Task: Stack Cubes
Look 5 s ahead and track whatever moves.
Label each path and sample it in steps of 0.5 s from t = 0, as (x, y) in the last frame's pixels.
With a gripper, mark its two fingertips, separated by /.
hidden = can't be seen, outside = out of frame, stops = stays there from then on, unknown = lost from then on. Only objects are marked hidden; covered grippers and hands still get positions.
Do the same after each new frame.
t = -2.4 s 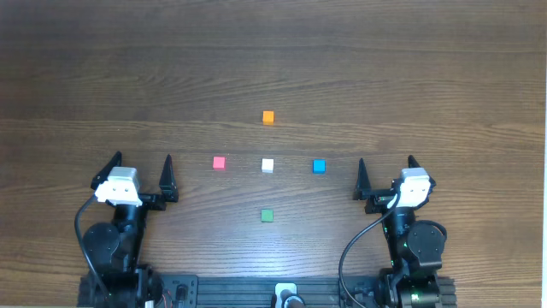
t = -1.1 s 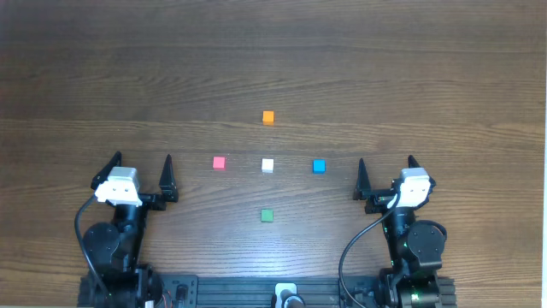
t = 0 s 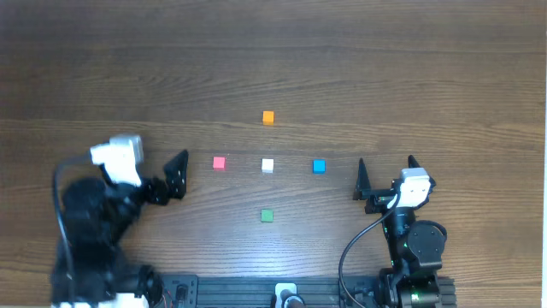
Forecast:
left gripper: (135, 145)/(185, 150) (159, 151)/(205, 154) (184, 156)/(224, 158) (204, 160)/(238, 161) (206, 163)/(234, 164) (210, 163)/(229, 164) (213, 163)/(226, 163) (255, 150)/(268, 150) (263, 157)/(277, 157) stops

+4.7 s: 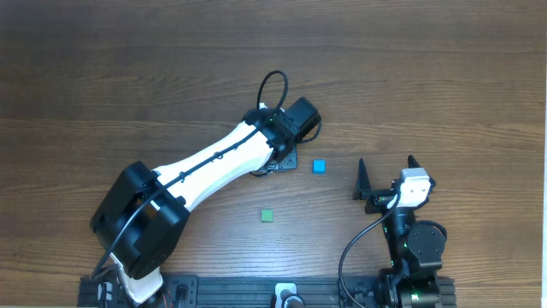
left gripper: (265, 158)/(279, 158) (262, 161)/(276, 161) (261, 162)/(275, 162) (261, 162)/(274, 162) (257, 152)/(279, 152) (255, 132)/(283, 132) (258, 115)/(279, 115) (262, 118)/(275, 118) (262, 118)/(274, 118) (268, 126)/(282, 126) (257, 156)/(271, 156)

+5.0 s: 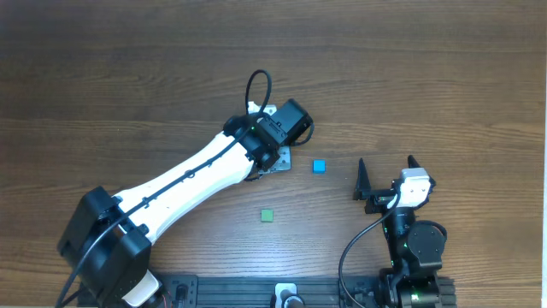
left gripper: (257, 156)/(271, 156) (261, 157)/(274, 157) (261, 158)/(274, 158) (260, 158)/(273, 158) (260, 158)/(273, 158) (260, 158)/(273, 158) (260, 158)/(273, 158) (260, 158)/(273, 158) (260, 158)/(273, 158) (237, 125)/(271, 126) (128, 84)/(179, 85)

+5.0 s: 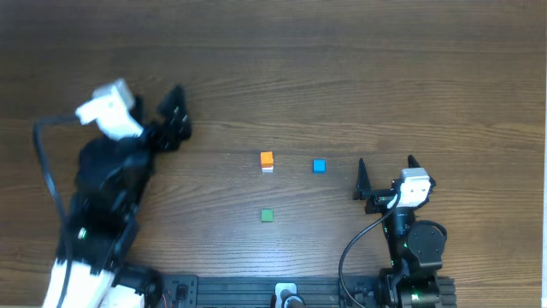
left gripper: (128, 84)/(179, 85) (127, 136)/(174, 142) (132, 142)/(180, 150) (137, 148)/(186, 158) stops
right gripper: (362, 158)/(410, 155) (362, 158)/(410, 155) (362, 158)/(410, 155) (362, 158)/(410, 155) (362, 158)/(411, 155) (361, 158)/(410, 155) (339, 166)/(381, 157) (305, 181)/(341, 166) (275, 202)/(311, 193) (259, 216)/(294, 215) (249, 216)/(284, 216)

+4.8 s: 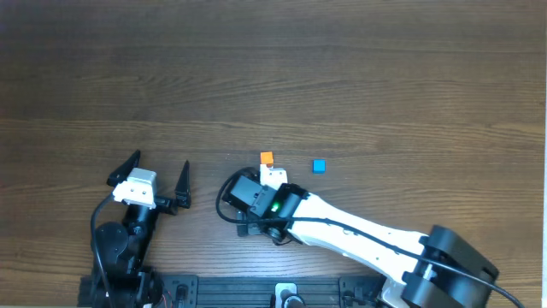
right gripper: (248, 216)/(284, 216) (250, 216)/(283, 216) (252, 216)/(283, 216) (256, 216)/(279, 216) (261, 216)/(273, 216) (261, 216)/(273, 216) (261, 215)/(273, 215) (258, 207)/(271, 207) (255, 198)/(268, 198) (255, 181)/(269, 181) (257, 162)/(271, 162)

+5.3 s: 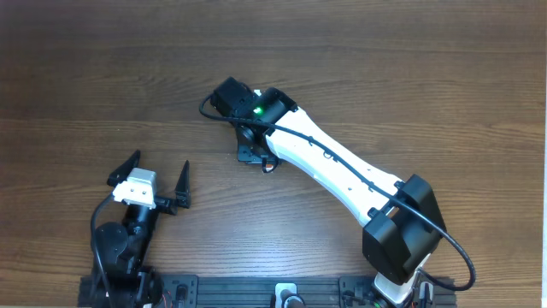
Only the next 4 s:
right gripper: (258, 151)/(272, 151) (261, 154)/(274, 154) (260, 154)/(273, 154) (260, 154)/(273, 154) (261, 153)/(274, 153) (255, 153)/(279, 153) (249, 152)/(284, 152) (276, 148)/(317, 148) (300, 156)/(338, 156)

